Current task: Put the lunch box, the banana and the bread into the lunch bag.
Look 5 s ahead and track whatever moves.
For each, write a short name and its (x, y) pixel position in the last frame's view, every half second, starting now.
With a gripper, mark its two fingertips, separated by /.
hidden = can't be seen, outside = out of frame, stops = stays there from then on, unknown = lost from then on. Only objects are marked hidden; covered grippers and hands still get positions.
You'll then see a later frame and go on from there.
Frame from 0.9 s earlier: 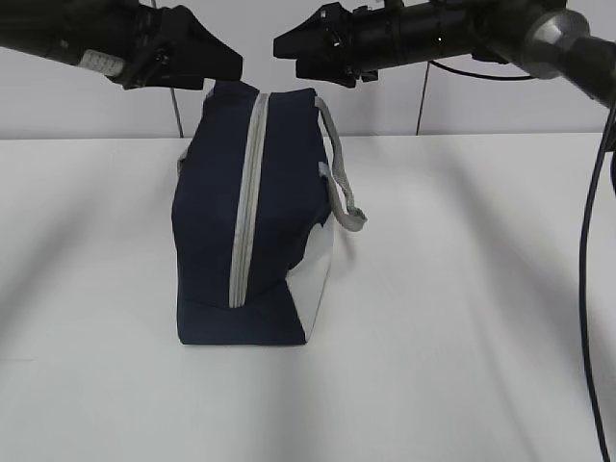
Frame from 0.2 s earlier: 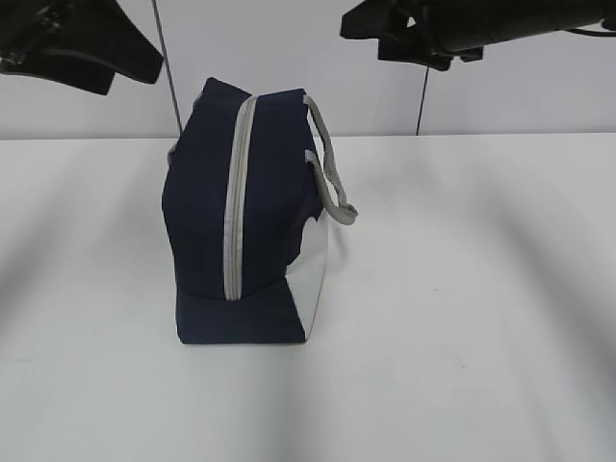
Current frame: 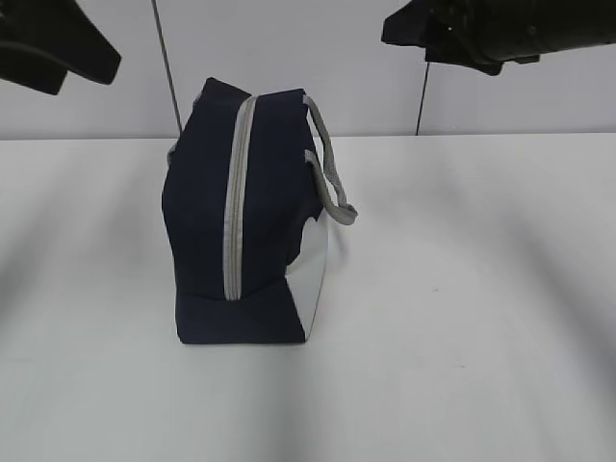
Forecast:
robot's left gripper: (67, 81)/(108, 71) outside outside stops
robot's right gripper: (384, 35)/(421, 48) (446, 49)/(491, 59) (499, 88)/(548, 94) (537, 166)/(589, 166) (585, 181)/outside (602, 183)/outside outside outside outside outside outside

